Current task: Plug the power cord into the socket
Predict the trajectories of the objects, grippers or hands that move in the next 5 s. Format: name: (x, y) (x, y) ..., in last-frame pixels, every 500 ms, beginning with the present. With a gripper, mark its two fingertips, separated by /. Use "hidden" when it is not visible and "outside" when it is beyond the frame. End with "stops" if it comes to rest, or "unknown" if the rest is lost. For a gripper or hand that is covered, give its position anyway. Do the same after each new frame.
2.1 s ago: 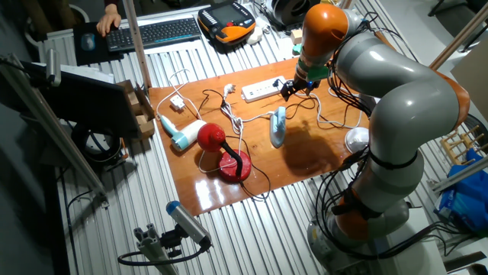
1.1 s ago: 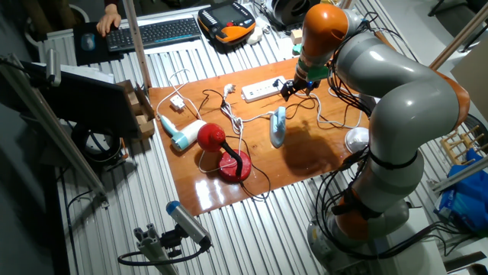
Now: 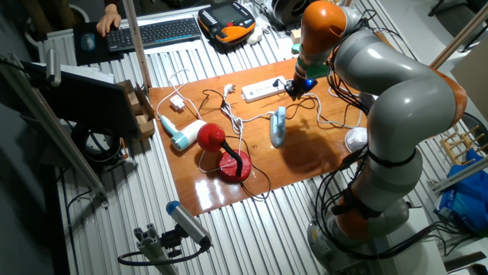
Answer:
gripper: (291, 100)/(297, 98) (294, 99)/(294, 99) (291, 101)/(291, 101) (286, 102)/(286, 102) (281, 101)/(281, 101) (278, 104)/(278, 104) (274, 106)/(274, 106) (270, 108)/(270, 108) stops

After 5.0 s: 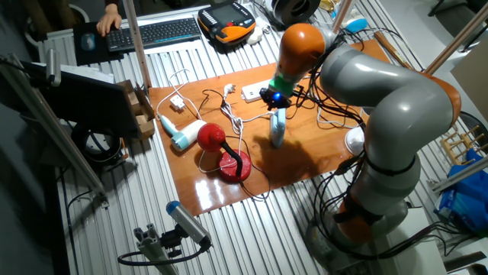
gripper: (269, 109)/(269, 109) (269, 109)/(269, 109) (262, 114)/(262, 114) (260, 115)/(260, 115) (256, 114)/(256, 114) (252, 116)/(252, 117) (251, 116)/(251, 116) (249, 116)/(249, 116) (247, 115)/(248, 117) stops

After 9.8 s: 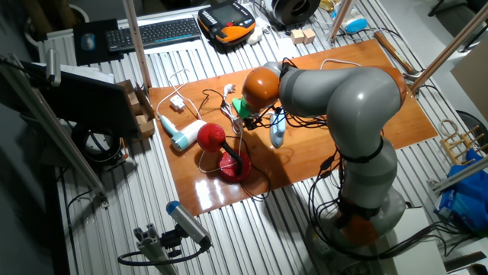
power plug with white cord: (241, 126) (241, 126) (241, 126) (241, 126) (240, 126) (244, 121) (250, 116) (255, 110) stops
gripper: (239, 116)/(245, 126) (239, 119)/(243, 124) (239, 119)/(242, 125) (238, 119)/(241, 124) (239, 119)/(241, 122) (241, 118)/(243, 121) (243, 116)/(245, 119) (250, 109)/(252, 112) (256, 106)/(258, 109) stops

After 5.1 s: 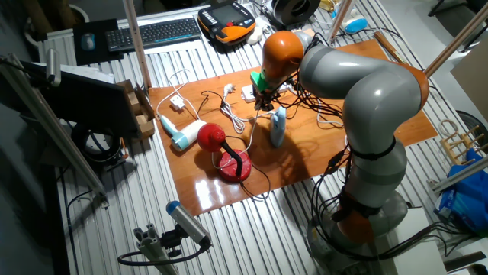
power plug with white cord: (258, 108) (259, 105) (264, 97) (266, 92) (266, 90) (266, 90) (267, 89) (268, 87) stops
gripper: (257, 106)/(259, 109) (258, 104)/(259, 107) (262, 95)/(264, 98) (265, 89)/(266, 92) (265, 88)/(267, 91) (265, 88)/(266, 91) (265, 88)/(266, 91) (266, 85)/(268, 88) stops

